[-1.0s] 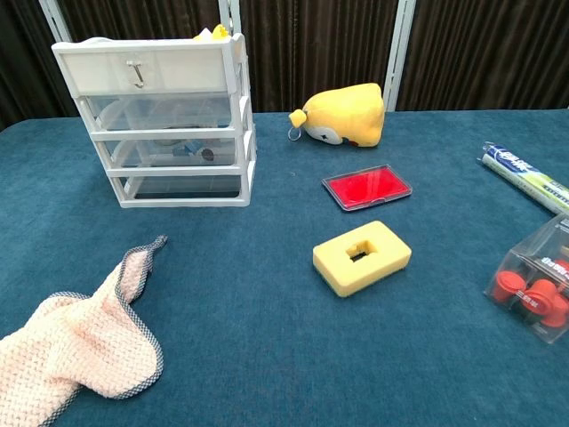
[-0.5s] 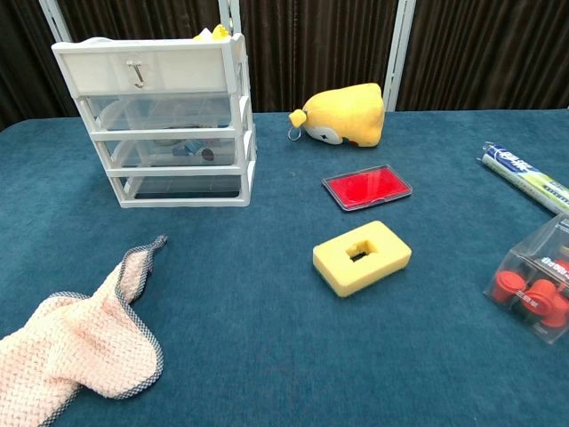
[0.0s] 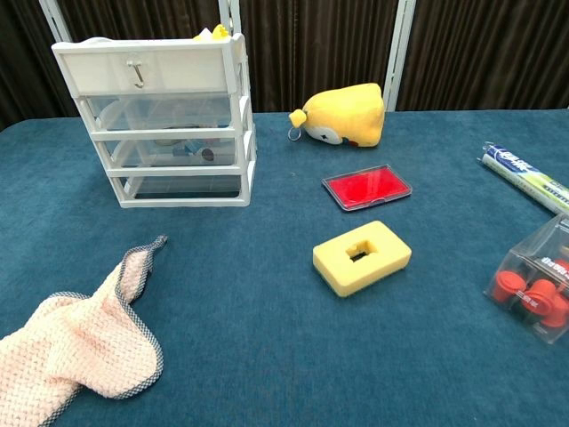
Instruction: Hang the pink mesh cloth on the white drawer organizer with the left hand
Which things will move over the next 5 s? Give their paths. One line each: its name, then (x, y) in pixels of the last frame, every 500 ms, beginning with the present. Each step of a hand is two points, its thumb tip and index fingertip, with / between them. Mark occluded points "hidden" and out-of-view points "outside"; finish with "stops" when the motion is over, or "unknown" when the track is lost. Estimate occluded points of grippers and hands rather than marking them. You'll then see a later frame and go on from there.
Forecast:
pink mesh cloth: (73, 349) (73, 349) (73, 349) (73, 349) (73, 349) (71, 354) (97, 266) (80, 166) (52, 133) (24, 122) (22, 128)
left robot hand: outside outside outside (54, 343)/(92, 263) (60, 366)/(98, 289) (90, 334)/(96, 308) (95, 237)/(104, 204) (65, 136)/(70, 104) (39, 101)/(37, 64) outside outside

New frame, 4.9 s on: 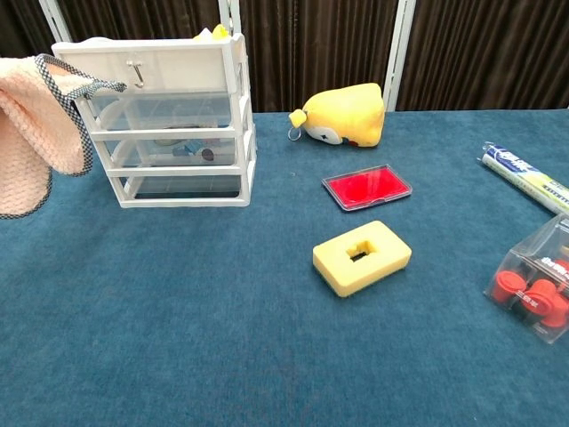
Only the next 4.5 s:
pink mesh cloth: (20, 128) (34, 126) (42, 125) (39, 126) (34, 129) (32, 137) (28, 152) (43, 171) (72, 183) (113, 194)
left robot hand: outside outside (20, 91)/(16, 58) (14, 92)/(11, 58) (9, 96)/(5, 63) (8, 105)/(4, 73) (7, 124)/(6, 94) (30, 147)/(33, 119) (39, 171)/(49, 128) (12, 211)/(41, 107)

